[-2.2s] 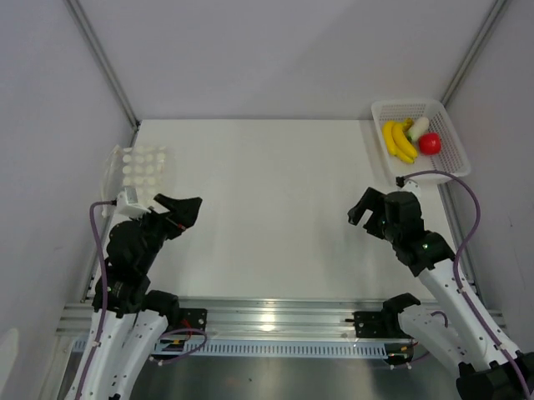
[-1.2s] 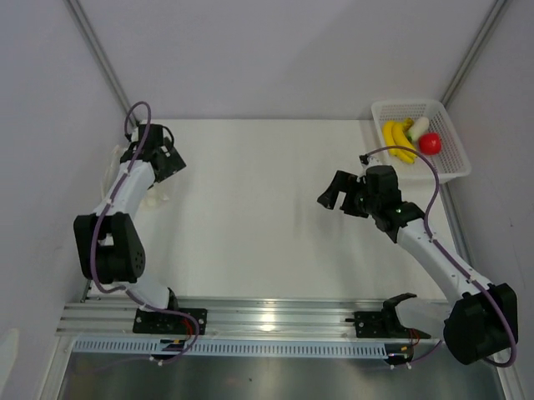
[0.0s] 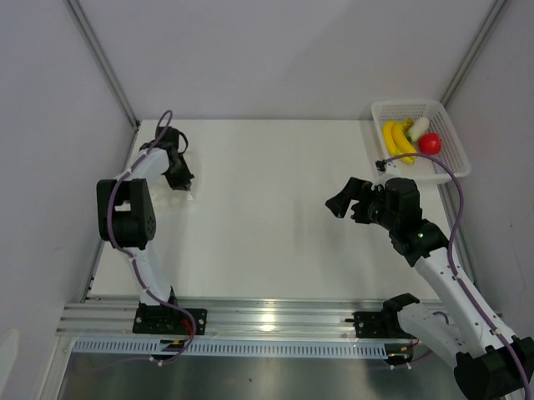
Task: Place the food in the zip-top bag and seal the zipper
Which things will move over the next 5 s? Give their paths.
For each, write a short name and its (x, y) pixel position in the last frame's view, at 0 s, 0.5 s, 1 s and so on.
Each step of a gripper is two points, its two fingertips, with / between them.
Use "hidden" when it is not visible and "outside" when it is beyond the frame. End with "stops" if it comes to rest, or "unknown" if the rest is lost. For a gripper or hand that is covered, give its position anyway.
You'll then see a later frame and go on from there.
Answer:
clear dotted zip-top bag: (162, 179) (237, 214) (245, 217) (245, 217) (245, 217) (252, 217) (267, 215) (272, 214) (275, 213) (285, 216) (302, 225)
robot's left gripper: (189, 190)/(189, 190) (265, 217)/(265, 217) (255, 206)/(280, 204) (212, 189)/(232, 180) (205, 199)/(226, 188) (212, 206)/(230, 196) (231, 208)/(231, 208) (233, 210)/(243, 203) (237, 205)/(249, 196) (256, 199)/(258, 197) (279, 206)/(279, 206)
robot's right gripper: (327, 202)/(351, 206) (329, 214)/(354, 219) (329, 216)/(353, 222) (326, 219)/(350, 225) (325, 219)/(349, 225) (325, 220)/(349, 224) (320, 222)/(344, 226) (312, 224)/(336, 227) (313, 223)/(337, 227) (313, 223)/(337, 227) (301, 230)/(326, 230)

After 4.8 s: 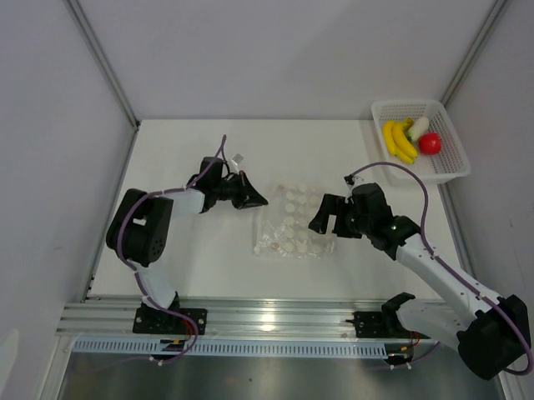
clear dotted zip-top bag: (295, 221) (311, 231) (312, 241) (312, 248) (310, 237) (313, 232) (289, 221) (281, 221) (271, 213) (271, 214) (275, 222)
robot's left gripper: (267, 203)/(267, 203) (284, 208)/(284, 208) (282, 224)/(282, 224) (285, 230)/(285, 230) (288, 233)/(288, 233) (264, 230)/(284, 221) (249, 247)/(269, 243) (255, 244)/(273, 240) (258, 223)/(258, 223) (263, 216)/(263, 216) (275, 204)/(275, 204)
robot's right gripper: (310, 226)/(334, 228) (291, 230)/(315, 227) (277, 239)/(300, 235) (278, 241)/(293, 238) (289, 244)/(289, 244) (296, 239)/(296, 239) (287, 229)/(287, 229) (285, 233)/(285, 233) (289, 220)/(289, 220) (301, 211)/(301, 211) (304, 192)/(323, 196)

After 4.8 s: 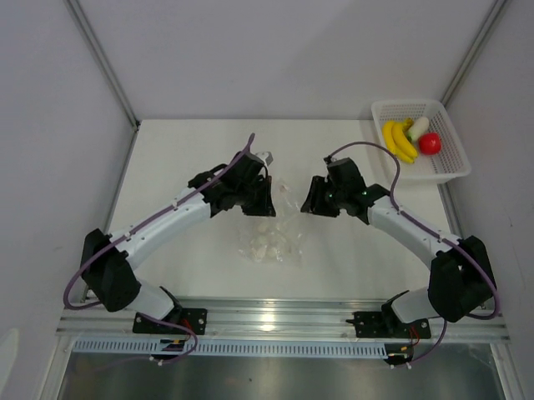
clear dotted zip-top bag: (273, 225) (281, 215) (280, 218) (284, 213) (284, 212) (283, 216) (284, 217) (284, 215) (277, 219) (276, 222) (280, 226)
yellow banana bunch: (399, 140) (399, 140) (399, 140) (399, 140) (398, 140) (402, 137) (412, 111) (382, 126) (327, 212) (312, 243) (309, 251)
red tomato: (430, 143) (430, 143) hidden (432, 145) (436, 155) (437, 164) stops
white radish with green leaves: (416, 131) hidden hidden hidden (421, 140) (423, 144) stops
robot's left gripper: (274, 214)/(274, 214) (281, 198)/(281, 198) (279, 210)/(279, 210) (281, 204)/(281, 204) (282, 205)/(282, 205) (284, 208)/(284, 208) (285, 212)/(285, 212) (285, 204)/(285, 204) (281, 208)/(281, 208) (275, 217)/(275, 217) (277, 222)/(277, 222)
robot's right gripper: (303, 210)/(313, 211) (358, 141)/(380, 151) (391, 131)/(412, 139) (389, 132)/(408, 137) (391, 135)/(399, 137) (396, 134)/(404, 137) (414, 99)/(422, 103) (377, 120)/(386, 123) (317, 215)/(322, 214) (304, 246)/(307, 245) (298, 244)/(302, 244)

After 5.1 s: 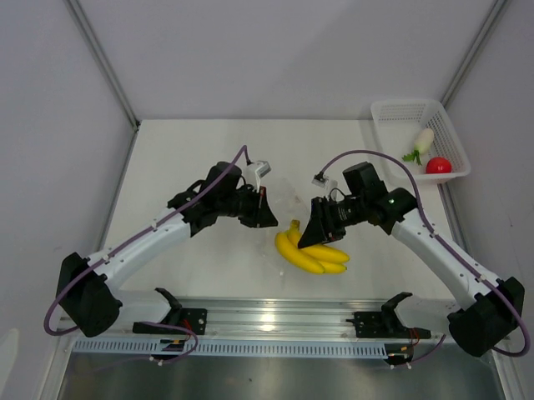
clear dotted zip-top bag: (281, 227) (279, 238) (277, 245) (271, 255) (267, 257) (266, 258) (267, 258) (274, 253) (282, 247) (284, 248) (296, 251)
yellow banana bunch: (310, 251) (313, 253) (311, 253) (307, 267) (304, 268) (304, 268) (296, 271) (296, 264) (296, 258) (290, 250) (290, 253)
robot's left gripper: (277, 223)/(277, 223) (287, 233)/(287, 233) (292, 239)/(292, 239) (294, 248)/(294, 248) (295, 251)/(295, 251) (293, 254)/(293, 254) (292, 254)/(292, 254) (291, 256)/(291, 256) (292, 258)/(292, 258) (299, 255)/(299, 255) (306, 237)/(306, 237)
robot's right gripper: (299, 246)/(305, 245) (299, 248)/(308, 244) (295, 247)/(304, 241) (296, 262)/(308, 256) (297, 265)/(317, 255) (301, 272)/(322, 264) (304, 283)/(323, 276) (307, 284)/(311, 282) (305, 280)/(309, 278) (297, 268)/(312, 263) (301, 237)/(321, 232)

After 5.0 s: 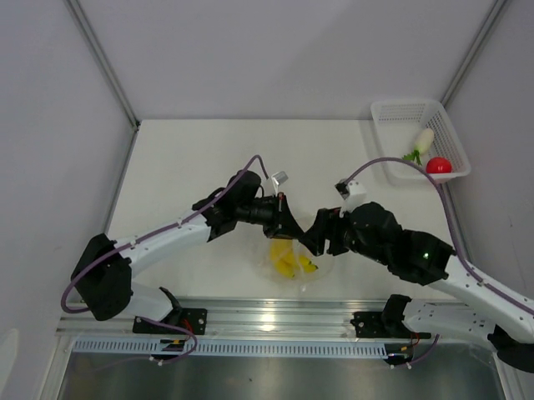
clear dotted zip-top bag: (296, 251) (309, 238) (305, 234) (305, 241) (305, 245) (304, 246) (304, 246) (303, 246) (302, 246) (300, 245) (301, 240)
yellow banana bunch: (290, 253) (303, 248) (296, 245) (297, 247) (297, 250) (296, 250) (296, 250) (296, 250) (296, 250) (294, 248) (292, 244)
red tomato: (438, 168) (438, 168) (438, 168) (438, 168) (438, 168) (438, 170) (438, 170) (438, 164) (421, 139) (364, 160) (324, 218)
robot's left gripper: (306, 237)/(306, 237) (302, 224)/(302, 224) (298, 222)/(298, 222) (295, 229)/(295, 229) (298, 231)/(298, 231) (299, 232)/(299, 232) (299, 232)/(299, 232) (300, 232)/(300, 232) (299, 233)/(299, 233) (298, 230)/(298, 230) (297, 225)/(297, 225)
robot's right gripper: (301, 237)/(321, 232) (364, 162)/(383, 171) (406, 134)/(423, 146) (421, 137)/(444, 151) (423, 155)/(448, 166) (428, 163)/(451, 174) (430, 166)/(450, 176) (429, 161)/(449, 172) (419, 130)/(440, 143) (351, 152)/(374, 161) (316, 222)/(334, 218)

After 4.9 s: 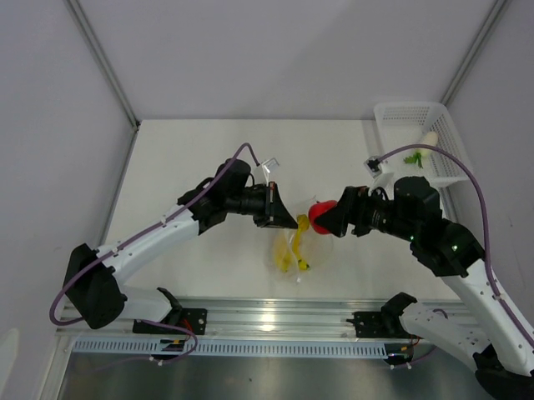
yellow banana bunch: (292, 244) (294, 247) (292, 252) (291, 252) (288, 252) (286, 252) (284, 252) stops
red tomato: (325, 217) (317, 233) (307, 238) (303, 238) (301, 238) (300, 238) (300, 240) (301, 242) stops
robot's right gripper: (317, 219)/(336, 214) (308, 242)/(326, 237) (303, 238)/(326, 233) (305, 221)/(331, 216) (336, 175)/(366, 180) (390, 133)/(416, 149) (414, 126)/(436, 143) (413, 131)/(434, 145) (413, 146)/(433, 158) (414, 148)/(432, 159) (418, 145)/(430, 153)

